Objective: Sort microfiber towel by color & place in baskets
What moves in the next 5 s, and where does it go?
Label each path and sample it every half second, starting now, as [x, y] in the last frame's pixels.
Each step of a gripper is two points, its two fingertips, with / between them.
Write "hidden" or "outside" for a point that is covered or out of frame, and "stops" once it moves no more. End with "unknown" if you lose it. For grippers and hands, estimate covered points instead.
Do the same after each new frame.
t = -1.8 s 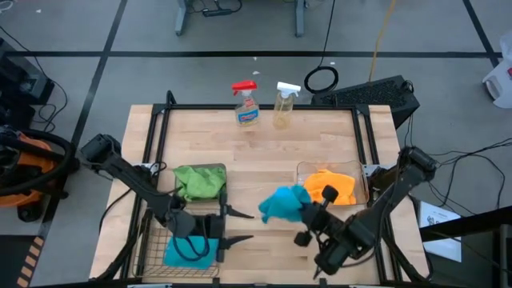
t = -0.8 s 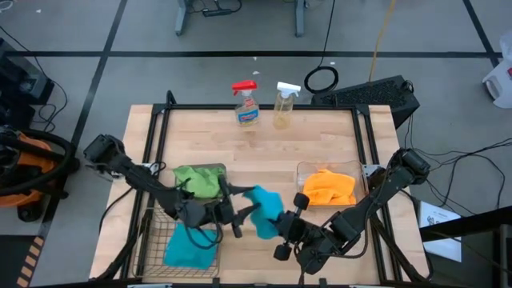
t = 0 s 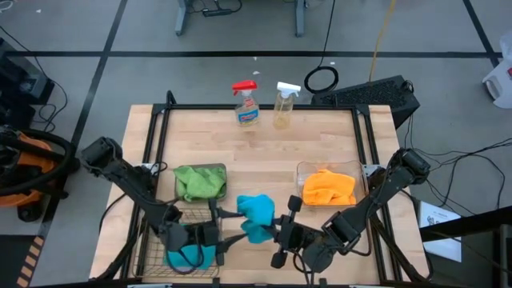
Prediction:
teal microfiber towel: [256, 217] [253, 217] [250, 217] [239, 220] [215, 229] [196, 236] [197, 242] stops
robot's left gripper: [246, 217]/[248, 235] [251, 200]/[257, 225] [255, 219]/[255, 223] [229, 225]/[229, 225] [193, 226]/[193, 226] [188, 238]/[188, 239] [193, 243]/[193, 244] [192, 242]/[192, 249] [190, 239]/[189, 249] [202, 239]/[202, 245] [211, 235]/[211, 236]
robot's right gripper: [258, 220]/[259, 219] [255, 220]/[255, 219] [255, 219]/[255, 217] [264, 243]/[265, 233] [279, 250]/[280, 238] [277, 242]/[279, 231] stops

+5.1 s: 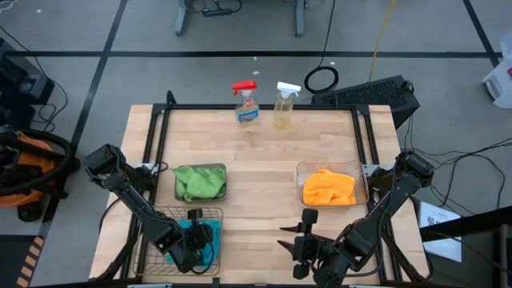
robot's left gripper: [211, 235]/[211, 238] [204, 227]/[203, 238] [209, 211]/[207, 219] [214, 195]/[214, 196] [224, 190]/[224, 191] [221, 178]/[221, 178] [216, 177]/[216, 178] [210, 175]/[210, 176] [203, 174]/[203, 175] stops
robot's right gripper: [278, 239]/[280, 228] [281, 236]/[282, 225] [305, 216]/[306, 211] [315, 202]/[315, 202] [315, 197]/[315, 197] [315, 193]/[315, 193] [316, 197]/[316, 197] [316, 198]/[316, 198] [317, 197]/[317, 197] [317, 191]/[317, 191] [318, 190]/[318, 190]

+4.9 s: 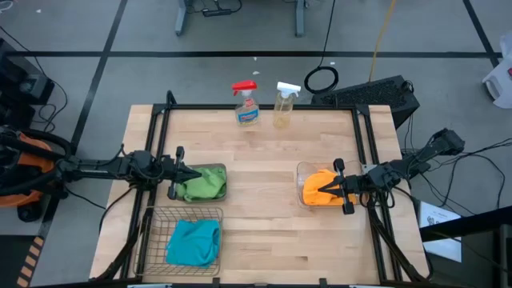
robot's right gripper: [318, 190]/[318, 190] [320, 189]/[320, 189] [322, 188]/[322, 188] [324, 185]/[324, 185] [323, 182]/[323, 182] [322, 178]/[322, 178] [321, 174]/[321, 174] stops

